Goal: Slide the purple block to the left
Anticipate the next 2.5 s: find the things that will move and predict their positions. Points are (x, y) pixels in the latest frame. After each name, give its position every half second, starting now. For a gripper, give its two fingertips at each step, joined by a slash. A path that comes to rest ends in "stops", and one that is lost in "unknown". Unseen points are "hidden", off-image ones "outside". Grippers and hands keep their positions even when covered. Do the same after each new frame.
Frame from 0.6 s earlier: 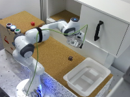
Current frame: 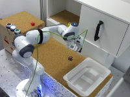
gripper: (78, 49)/(71, 46) (78, 53)/(71, 51) (78, 57)/(71, 54) (78, 59)/(74, 57) (76, 58)/(75, 58) (74, 57)/(74, 57)

